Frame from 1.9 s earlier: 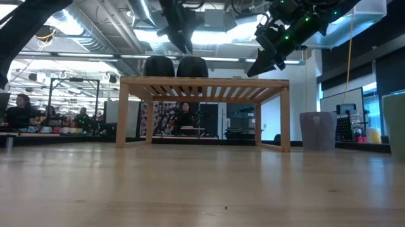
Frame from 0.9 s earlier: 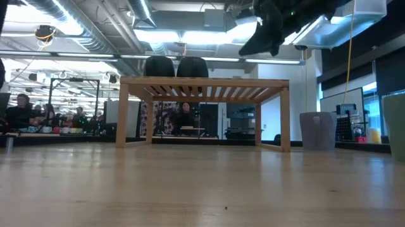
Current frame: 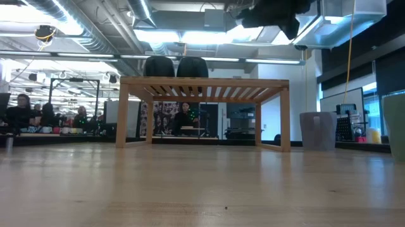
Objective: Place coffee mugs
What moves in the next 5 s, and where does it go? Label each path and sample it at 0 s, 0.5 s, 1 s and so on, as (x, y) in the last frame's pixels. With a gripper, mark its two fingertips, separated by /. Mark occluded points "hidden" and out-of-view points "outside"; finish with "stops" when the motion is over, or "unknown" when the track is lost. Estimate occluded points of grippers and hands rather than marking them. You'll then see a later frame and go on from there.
black round mug: hidden hidden hidden hidden (64, 78) (130, 112) (181, 105) (198, 103) (213, 97) (223, 92) (225, 92)
robot's left gripper: outside outside outside outside (107, 77)/(106, 77) (158, 103)/(157, 103) (177, 99)/(177, 99) (184, 99)/(184, 99) (201, 95)/(201, 94) (204, 93)/(204, 93) (206, 93)/(206, 93)
robot's right gripper: (241, 25)/(241, 26) (241, 39)/(241, 39) (240, 44)/(240, 44) (240, 44)/(240, 44) (240, 44)/(240, 44) (242, 46)/(242, 46) (250, 57)/(251, 59) (251, 45)/(254, 56) (237, 55)/(246, 64) (237, 65)/(247, 68) (235, 65)/(240, 66)

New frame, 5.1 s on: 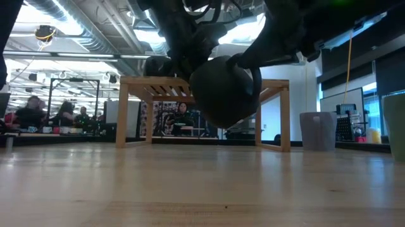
black round mug: (225, 92) (226, 93) (233, 87) (252, 61) (263, 30) (248, 25) (233, 36) (229, 50) (228, 62) (226, 68) (228, 69)
robot's left gripper: (206, 93)/(206, 93) (205, 93)/(206, 93) (204, 80)/(208, 77) (189, 32)/(193, 26) outside outside outside outside outside stops
robot's right gripper: (235, 66)/(239, 67) (238, 72)/(240, 73) (238, 69)/(240, 69) (243, 33)/(243, 33) (247, 1)/(247, 2) outside (220, 10)/(220, 10) (226, 32)/(226, 32) (224, 52)/(224, 53) (222, 58)/(222, 58) (221, 63)/(221, 66)

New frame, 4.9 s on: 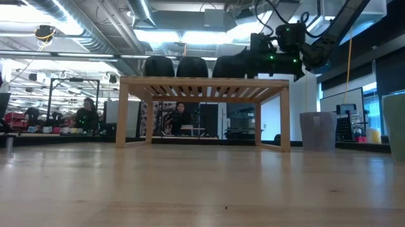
green faceted mug: (401, 127) (401, 127) (401, 127) (401, 127) (401, 127) (401, 127) (401, 127) (379, 91) (334, 46) (256, 21) (238, 55)
robot's left gripper: outside outside outside outside outside (171, 10)/(172, 4) (172, 11)/(173, 4) (172, 11)/(173, 5) outside outside outside
robot's right gripper: (221, 61)/(221, 64) (218, 61)/(220, 67) (225, 64)/(227, 71) (248, 42)/(248, 53) (328, 1)/(326, 27) (403, 59)/outside outside outside (318, 4)/(318, 4) (251, 3)/(251, 3) (234, 43)/(234, 43)

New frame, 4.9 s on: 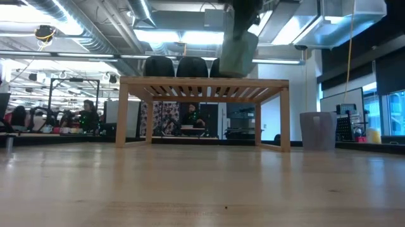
green faceted mug: (238, 54) (237, 59) (234, 60) (230, 61) stops
robot's right gripper: (235, 40)/(235, 40) (233, 48)/(233, 48) (231, 50)/(232, 51) (225, 50)/(229, 51) (232, 6)/(234, 14) outside outside outside outside (296, 63)/(296, 63) (236, 91)/(236, 91)

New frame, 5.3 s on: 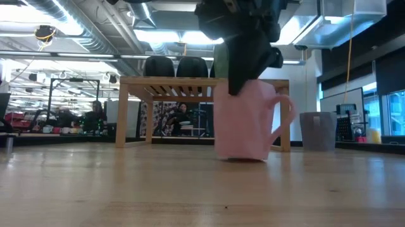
pink faceted mug: (247, 120) (247, 123) (247, 123) (247, 123) (247, 123) (226, 90) (206, 57) (187, 29) (187, 44) (193, 57) (196, 60)
robot's left gripper: outside outside outside outside (157, 5)/outside (157, 6)/outside outside outside outside stops
robot's right gripper: (228, 96)/(231, 98) (251, 19)/(253, 33) (312, 61)/(308, 74) (291, 91)/(291, 98) (279, 114)/(282, 116) (278, 122)/(278, 122) (231, 48)/(232, 50) (203, 12)/(205, 13) (189, 39)/(191, 40) (200, 51)/(201, 51) (200, 55)/(203, 55)

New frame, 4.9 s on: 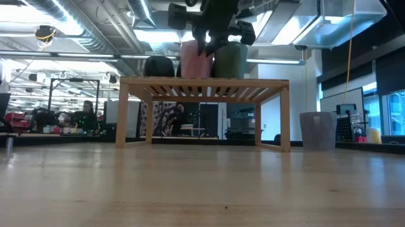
lavender faceted mug: (318, 131) (318, 131) (318, 131) (318, 131) (318, 131) (318, 131) (318, 131) (322, 126) (327, 120) (327, 110) (310, 95)
robot's right gripper: (200, 55)/(203, 55) (193, 53)/(207, 56) (234, 40)/(251, 42) (309, 60)/(325, 60) (334, 91)/(352, 95) (331, 102)/(349, 105) (322, 118)/(339, 120) (333, 128)/(337, 128) (339, 120)/(339, 120) (333, 110)/(333, 110) (304, 93)/(304, 93)

